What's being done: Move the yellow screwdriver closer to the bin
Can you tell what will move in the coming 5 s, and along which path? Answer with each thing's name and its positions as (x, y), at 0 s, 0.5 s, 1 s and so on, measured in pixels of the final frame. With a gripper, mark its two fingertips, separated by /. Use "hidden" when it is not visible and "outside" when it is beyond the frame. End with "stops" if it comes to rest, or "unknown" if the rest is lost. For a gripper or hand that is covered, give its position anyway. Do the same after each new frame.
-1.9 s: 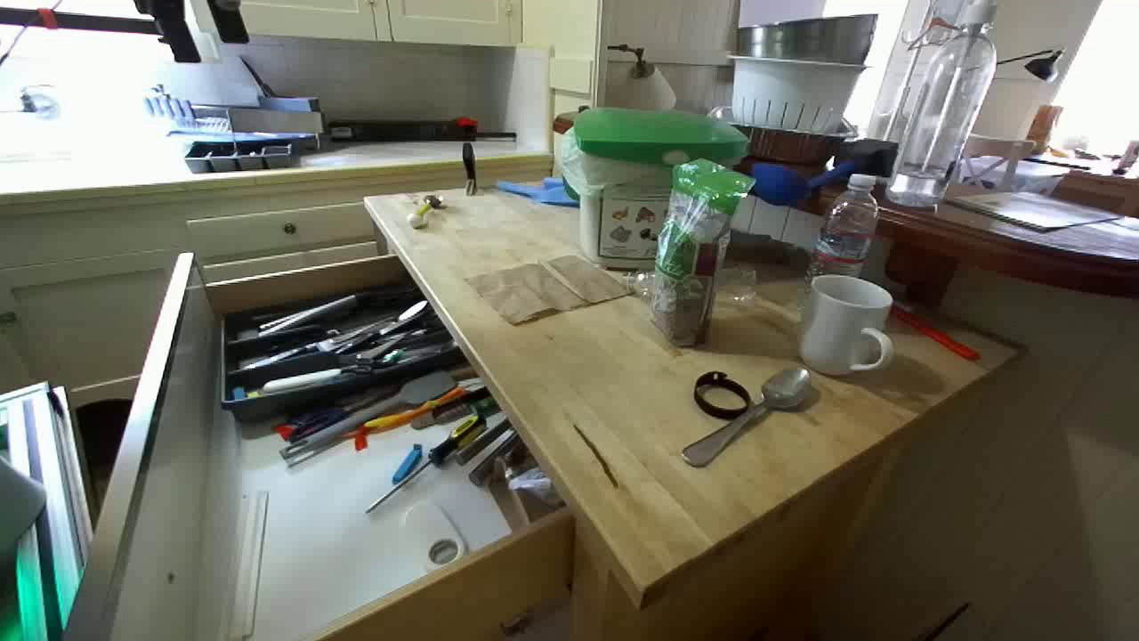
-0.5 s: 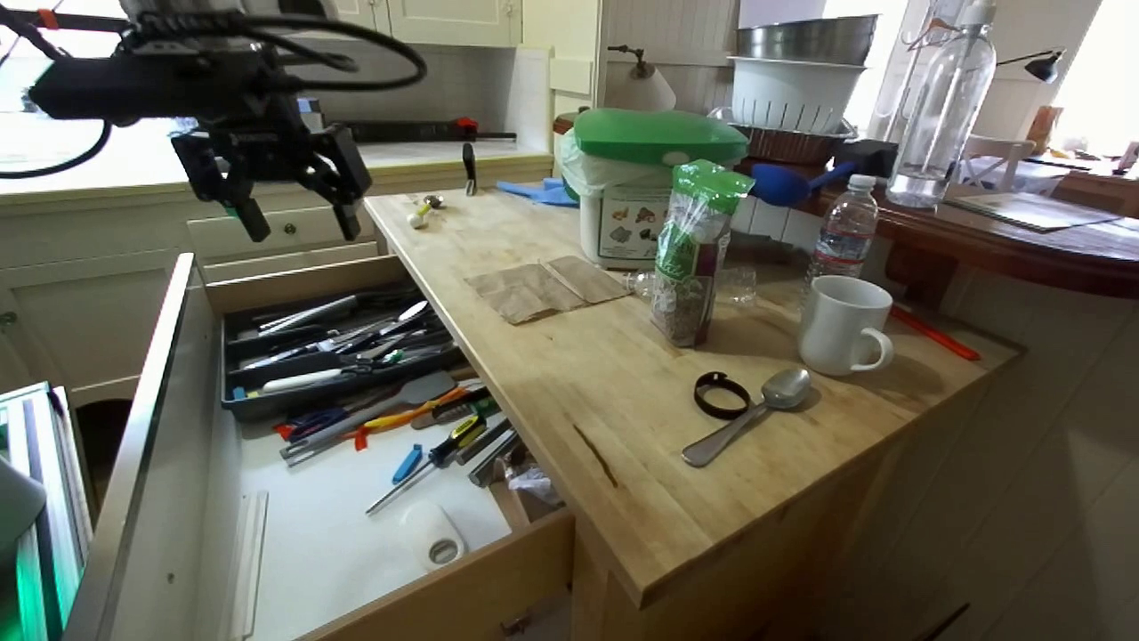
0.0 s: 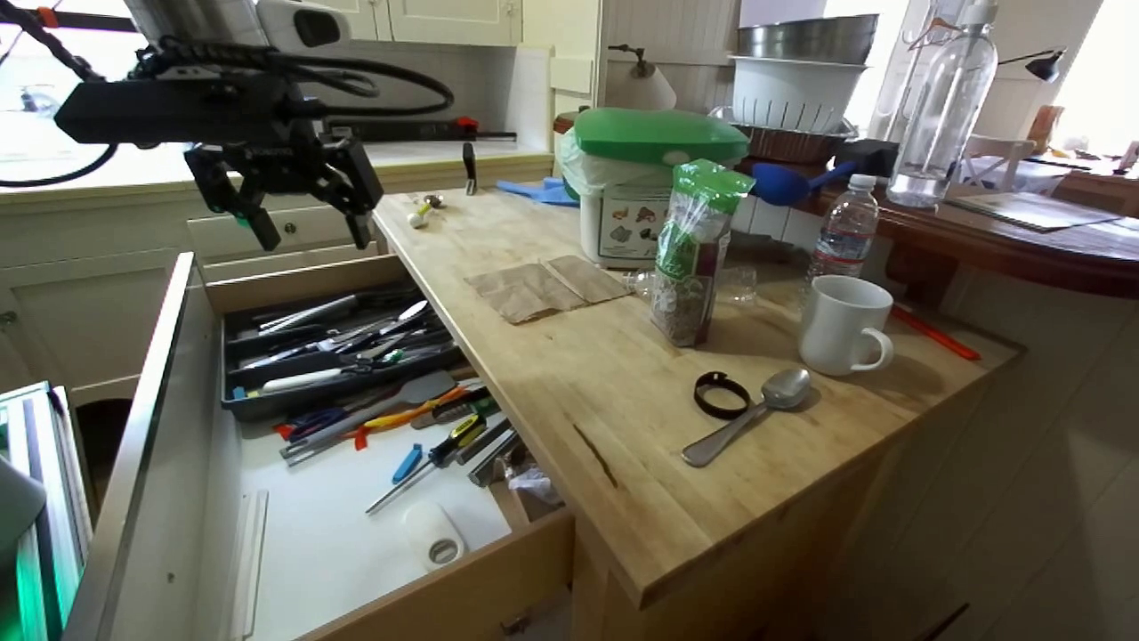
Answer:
gripper: (363, 246)/(279, 249) (363, 281)/(287, 266) (352, 390)/(297, 347) (404, 438)/(356, 401) (430, 419)/(378, 390) (456, 376)/(404, 356) (449, 415)/(404, 389) (451, 448)/(419, 420) (458, 436)/(425, 411) (473, 404)/(437, 390) (460, 407)/(426, 393)

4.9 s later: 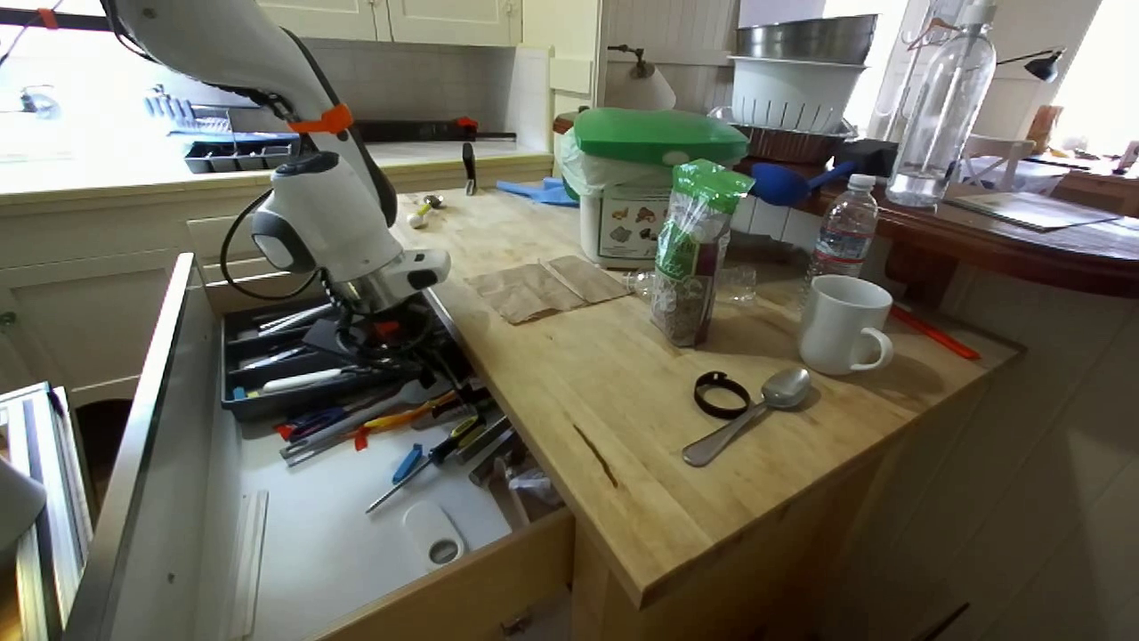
gripper: (468, 396)/(432, 385) (463, 403)/(430, 390) (471, 404)/(438, 390) (461, 432)/(433, 409) (449, 403)/(417, 384) (424, 416)/(395, 399) (426, 426)/(394, 408) (437, 446)/(405, 423) (458, 450)/(428, 426) (465, 460)/(444, 441) (463, 466)/(455, 458)

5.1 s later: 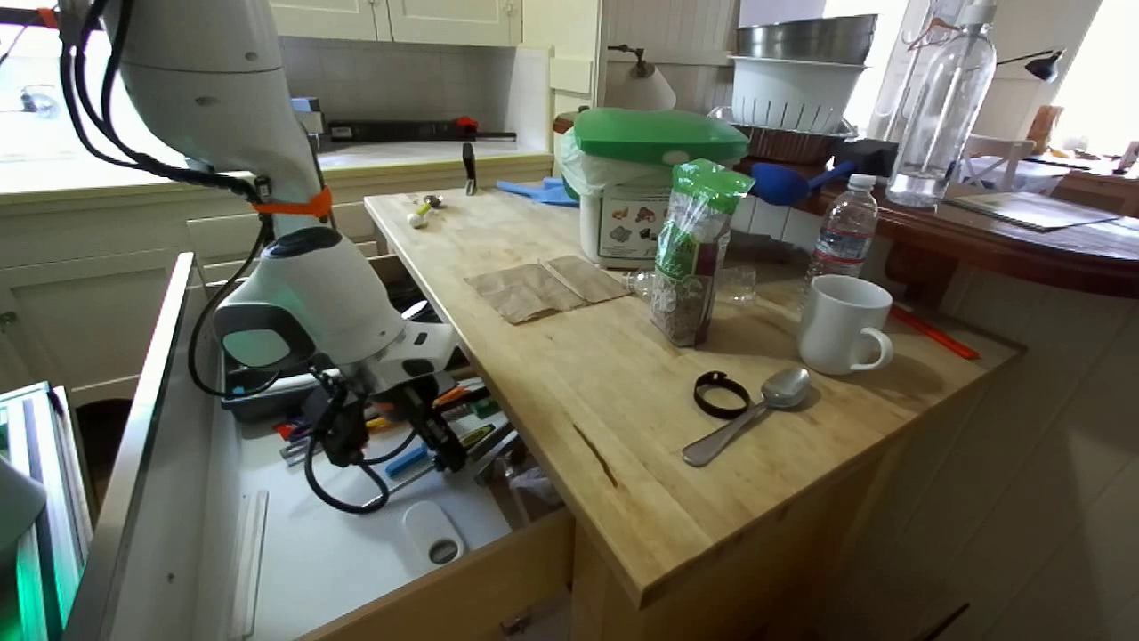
yellow and black screwdriver: (440, 459) (420, 445) (402, 402) (392, 375) (388, 361) (383, 348) (400, 305) (424, 268) (444, 252) (449, 245) (458, 233)
gripper: (462, 468)/(453, 460) (442, 449)/(433, 442) (429, 399)/(417, 396) (424, 361)/(411, 359) (406, 350)/(392, 348) (405, 346)/(389, 347) (419, 313)/(402, 317) (448, 250)/(433, 255) (468, 253)/(456, 257) (471, 248)/(459, 252) (476, 239)/(464, 243)

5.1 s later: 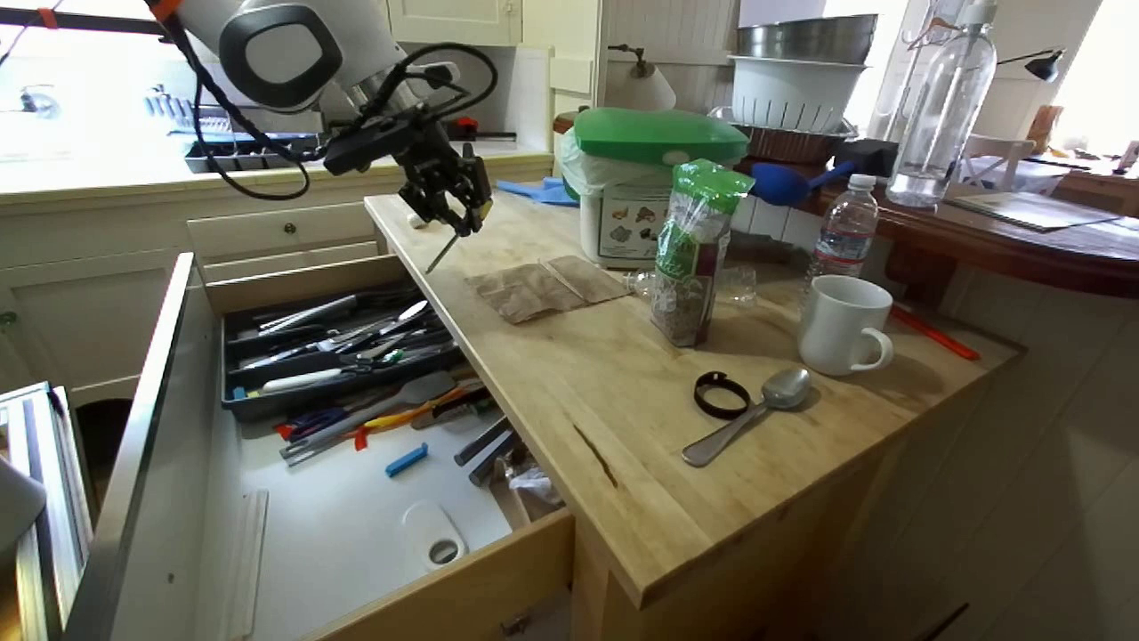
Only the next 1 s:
yellow and black screwdriver: (461, 230) (464, 240) (483, 249)
gripper: (480, 235)/(468, 239) (480, 238)/(467, 241) (493, 265)/(484, 268)

